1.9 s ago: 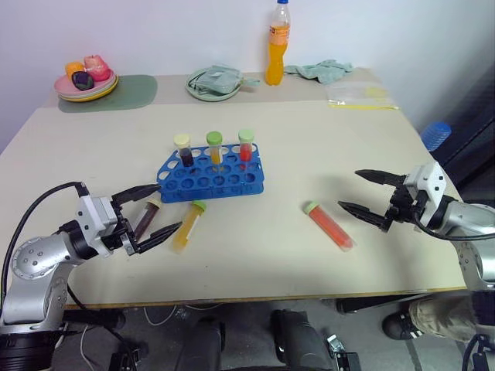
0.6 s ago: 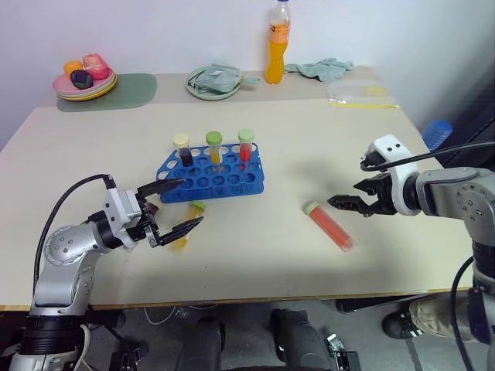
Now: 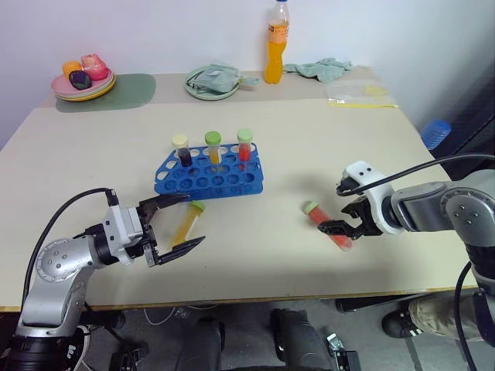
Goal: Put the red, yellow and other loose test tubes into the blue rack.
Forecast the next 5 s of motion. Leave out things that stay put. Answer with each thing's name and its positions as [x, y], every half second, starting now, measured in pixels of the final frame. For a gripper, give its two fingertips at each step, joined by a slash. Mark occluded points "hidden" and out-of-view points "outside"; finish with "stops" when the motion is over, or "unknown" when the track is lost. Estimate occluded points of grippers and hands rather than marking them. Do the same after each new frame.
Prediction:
red test tube with pale green cap: [329, 226] [329, 226] [332, 223] [303, 186] [255, 170] [234, 158] [234, 161] [243, 159] [247, 166] stops
yellow test tube with green cap: [187, 226] [187, 226] [187, 226] [185, 227] [182, 229] [178, 230] [178, 230] [181, 231] [188, 234] [195, 235] [198, 236]
dark test tube with cream cap: [142, 223] [142, 223] [142, 223] [139, 225] [135, 226] stops
blue test tube rack: [210, 174] [210, 174] [210, 174] [208, 174] [204, 175] [200, 176] [200, 176] [202, 179] stops
partly filled dark test tube: [184, 154] [184, 154] [184, 154] [181, 154] [176, 156] [172, 156] [172, 156] [175, 160] stops
partly filled yellow test tube: [215, 151] [215, 151] [215, 151] [212, 151] [208, 152] [203, 153] [203, 153] [205, 154] stops
partly filled red test tube: [244, 149] [244, 149] [244, 149] [242, 149] [238, 149] stops
left gripper: [190, 196]/[206, 237] [186, 212]/[201, 255] [183, 212]/[198, 254] [179, 204]/[197, 245] [171, 193]/[191, 232] [166, 189]/[189, 225] [168, 185]/[189, 222] [167, 184]/[189, 220] [164, 185]/[187, 220] [158, 193]/[182, 225] [155, 204]/[181, 230]
right gripper: [341, 211]/[317, 227] [334, 213]/[310, 230] [333, 216]/[320, 225] [307, 180]/[292, 190] [260, 164]/[244, 173] [238, 150]/[223, 158] [240, 151]/[224, 159] [249, 152]/[232, 159] [263, 153]/[241, 169] [289, 158]/[273, 186] [303, 168]/[297, 209]

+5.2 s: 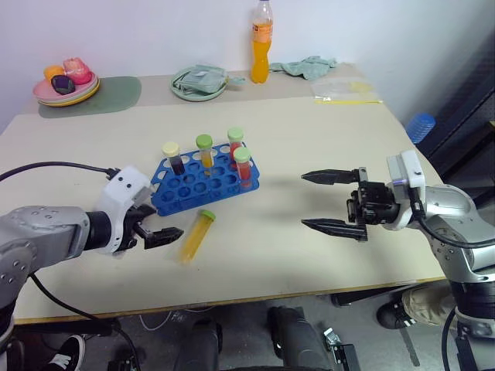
red test tube with pale green cap: [244, 168] [247, 168] [249, 168] [249, 168] [249, 168] [253, 168] [255, 168] [256, 168] [259, 168] stops
yellow test tube with green cap: [197, 237] [199, 236] [197, 235] [192, 235] [187, 236] [195, 200] [206, 164] [220, 155] [230, 165] [231, 167] [231, 179]
dark test tube with cream cap: [131, 228] [134, 227] [135, 226] [135, 226] [135, 226] hidden hidden [144, 223] stops
blue test tube rack: [205, 180] [208, 179] [210, 179] [210, 179] [210, 179] [214, 177] [216, 177] [218, 177] [220, 177] [220, 177] [218, 185]
partly filled dark test tube: [176, 162] [179, 161] [181, 161] [181, 161] [181, 161] [185, 160] [188, 159] [191, 159] [192, 159] [192, 159] [190, 170]
partly filled yellow test tube: [207, 155] [210, 154] [212, 154] [212, 154] [212, 154] [216, 153] [219, 153] [221, 153] [222, 153] [222, 153] [220, 159]
partly filled red test tube: [236, 148] [239, 148] [241, 148] [241, 148] [241, 148] [245, 148] stops
left gripper: [157, 210]/[183, 232] [164, 215]/[190, 232] [173, 216]/[195, 230] [177, 223]/[194, 233] [182, 229]/[194, 236] [189, 195]/[202, 203] [198, 159]/[213, 168] [214, 149]/[228, 157] [224, 160]/[238, 167] [224, 163]/[238, 169] [206, 160]/[235, 181]
right gripper: [301, 176]/[301, 221] [287, 188]/[288, 233] [282, 192]/[283, 237] [281, 190]/[281, 235] [280, 189]/[279, 232] [284, 185]/[282, 228] [290, 181]/[286, 223] [297, 179]/[291, 219] [299, 176]/[292, 215] [300, 173]/[292, 213] [300, 172]/[291, 211]

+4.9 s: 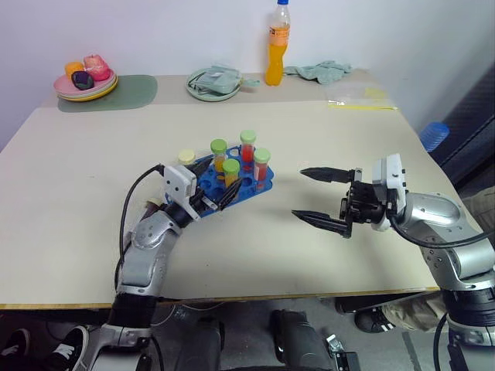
dark test tube with cream cap: [142, 223] hidden [139, 224] [135, 226] [135, 226] [141, 211] [156, 177] [187, 166] [214, 179] [209, 184] [204, 188]
left gripper: [213, 158]/[242, 179] [176, 169]/[208, 193] [110, 188]/[139, 196] [116, 205]/[142, 214] [123, 214]/[142, 223] [138, 208]/[149, 215] [151, 175]/[165, 185] [180, 163]/[193, 176] [205, 177]/[221, 185] [199, 180]/[220, 190] [193, 184]/[218, 195]
right gripper: [300, 172]/[291, 211] [300, 172]/[293, 213] [299, 181]/[296, 223] [298, 182]/[295, 223] [298, 182]/[295, 223] [297, 181]/[294, 222] [299, 179]/[295, 220] [301, 178]/[296, 218] stops

